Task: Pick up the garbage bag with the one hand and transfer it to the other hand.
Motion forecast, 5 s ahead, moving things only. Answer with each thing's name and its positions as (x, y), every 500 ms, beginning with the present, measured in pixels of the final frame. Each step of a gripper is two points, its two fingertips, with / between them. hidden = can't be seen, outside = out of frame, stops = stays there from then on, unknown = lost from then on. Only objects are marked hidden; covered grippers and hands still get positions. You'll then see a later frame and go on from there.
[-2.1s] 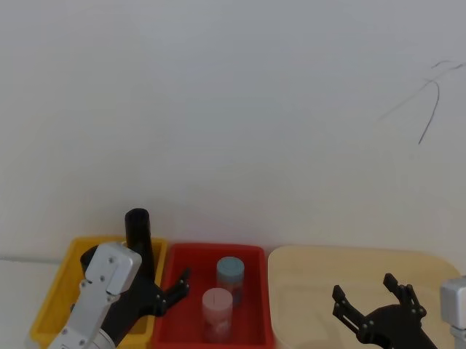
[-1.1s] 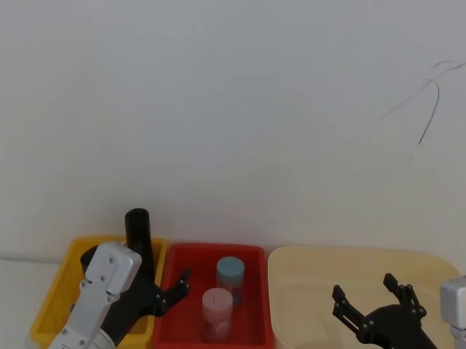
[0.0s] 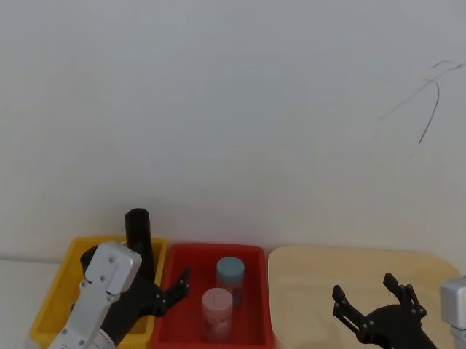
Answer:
robot's left gripper: (142, 246)/(187, 272) (142, 246)/(187, 272) (141, 246)/(186, 272) (128, 253)/(171, 281) (98, 261)/(140, 290) (66, 262)/(108, 289) (61, 262)/(101, 287) (71, 262)/(110, 284) (87, 257)/(124, 277) (95, 255)/(132, 273) (107, 258)/(127, 268)

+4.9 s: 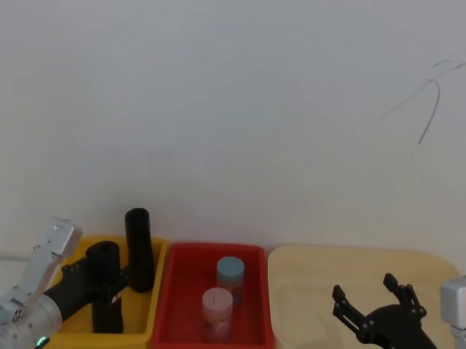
black garbage bag roll: (105, 288) (106, 287) (117, 255) (135, 209) (170, 205) (198, 206) (206, 207) stops
robot's left gripper: (104, 257)/(129, 269) (110, 259)/(126, 267) (121, 227)/(137, 235) (140, 179)/(156, 188) (175, 173)/(189, 182) (206, 174)/(219, 184) (215, 174)/(228, 184) stops
robot's right gripper: (335, 288)/(384, 276) (335, 288)/(384, 276) (335, 288)/(384, 276) (335, 288)/(384, 276) (335, 288)/(384, 276) (336, 285)/(385, 272) (325, 277)/(370, 259) (298, 275)/(337, 250) (263, 267)/(297, 237) (243, 248)/(277, 221) (216, 248)/(249, 219)

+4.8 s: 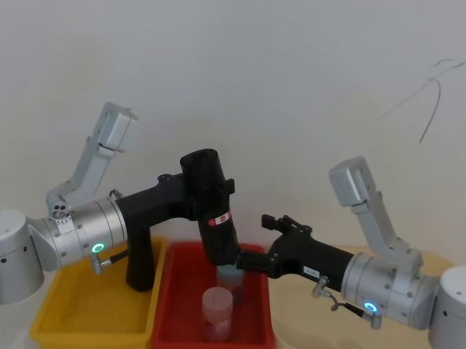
black garbage bag roll: (210, 207) (210, 207) (210, 207) (208, 208) (208, 208) (205, 210) (205, 211) (208, 207) (224, 200) (245, 199) (292, 219)
robot's left gripper: (218, 174)/(232, 184) (218, 174)/(232, 184) (218, 174)/(232, 184) (218, 174)/(232, 184) (218, 174)/(232, 184) (218, 174)/(232, 184) (218, 174)/(233, 184) (212, 170)/(240, 190) (211, 172)/(240, 195) (194, 167)/(224, 188) (157, 158)/(191, 175)
robot's right gripper: (226, 247)/(260, 219) (205, 248)/(238, 219) (195, 246)/(227, 219) (180, 245)/(212, 219) (169, 246)/(201, 221) (168, 243)/(193, 224) (170, 241)/(188, 226) (175, 235)/(192, 221) (190, 224)/(209, 212) (214, 223)/(234, 212) (263, 238)/(284, 227)

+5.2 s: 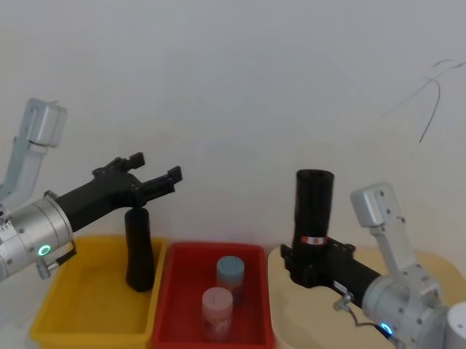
black garbage bag roll: (311, 227) (319, 300) (314, 308) stops
robot's left gripper: (140, 157)/(177, 172) (105, 161)/(146, 173) (87, 164)/(131, 175) (83, 165)/(127, 175) (79, 185)/(122, 195) (79, 208)/(122, 219) (84, 217)/(126, 229) stops
robot's right gripper: (283, 248)/(304, 238) (300, 268)/(331, 253) (302, 275)/(343, 256) (279, 285)/(319, 261) (237, 293)/(274, 264) (223, 289)/(260, 261) (212, 300)/(248, 273) (196, 310)/(231, 281) (192, 313)/(225, 284) (198, 315)/(229, 286) (196, 315)/(226, 286)

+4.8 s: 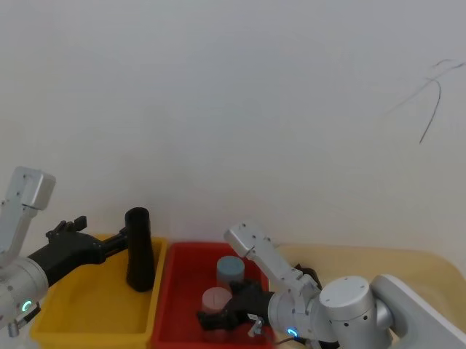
pink-lidded plastic jar: (217, 315) (216, 315) (215, 315) (214, 315) (218, 300) (232, 262) (284, 228) (335, 252) (357, 277) (379, 303) (392, 318)
robot's left gripper: (86, 220)/(128, 232) (86, 220)/(128, 232) (86, 220)/(128, 232) (86, 220)/(128, 232) (86, 220)/(128, 232) (86, 220)/(128, 232) (86, 220)/(128, 232) (86, 220)/(128, 232) (86, 220)/(128, 232) (86, 220)/(128, 232) (100, 202)/(141, 216)
robot's right gripper: (198, 315)/(228, 286) (192, 315)/(223, 286) (191, 316)/(219, 289) (194, 312)/(215, 293) (199, 297)/(220, 279) (215, 249)/(238, 233) (266, 220)/(290, 204) (317, 243)/(342, 228) (328, 260)/(364, 240) (327, 262)/(365, 242) (314, 245)/(354, 227)

